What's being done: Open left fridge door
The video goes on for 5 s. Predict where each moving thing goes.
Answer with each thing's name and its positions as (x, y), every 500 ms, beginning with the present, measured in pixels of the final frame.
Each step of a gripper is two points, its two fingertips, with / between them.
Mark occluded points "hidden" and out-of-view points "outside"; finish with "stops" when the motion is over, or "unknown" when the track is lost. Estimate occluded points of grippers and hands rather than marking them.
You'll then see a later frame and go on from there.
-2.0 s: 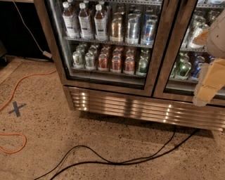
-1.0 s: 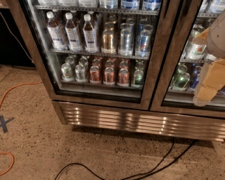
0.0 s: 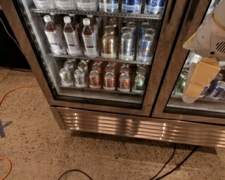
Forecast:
robot gripper with yellow fingers: (184, 47)/(187, 102) (167, 60)/(170, 104) (161, 62)/(165, 104) (155, 65)/(161, 104) (147, 67)/(160, 102) (162, 49)/(182, 95) (163, 49)/(181, 93) (160, 51)/(178, 92) (164, 38)/(184, 85) (169, 22)/(191, 76) (170, 14)/(193, 71)

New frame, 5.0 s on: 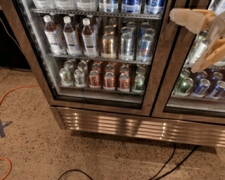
steel-framed glass fridge door: (97, 51) (97, 51) (97, 51) (93, 54) (82, 56) (82, 56) (82, 56) (87, 56) (102, 56) stops
robot gripper with yellow fingers: (170, 14)/(193, 71) (169, 24)/(189, 75) (181, 25)/(198, 75) (181, 25)/(198, 75) (181, 25)/(198, 75) (173, 20)/(186, 61) (170, 18)/(181, 57) (177, 16)/(178, 53) (182, 15)/(178, 51) (182, 15)/(173, 45) (181, 16)/(168, 34)

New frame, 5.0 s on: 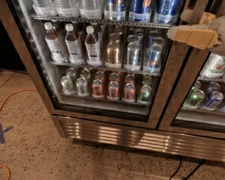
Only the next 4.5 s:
steel-framed glass fridge door: (102, 56) (102, 56) (102, 56) (101, 55) (101, 55) (99, 54) (114, 58) (118, 60) (82, 57) (48, 52)
robot gripper with yellow fingers: (181, 16)/(168, 34) (181, 16)/(170, 26) (177, 17)/(171, 25) (171, 18)/(170, 26) (169, 21)/(168, 26) (168, 22)/(167, 27) stops

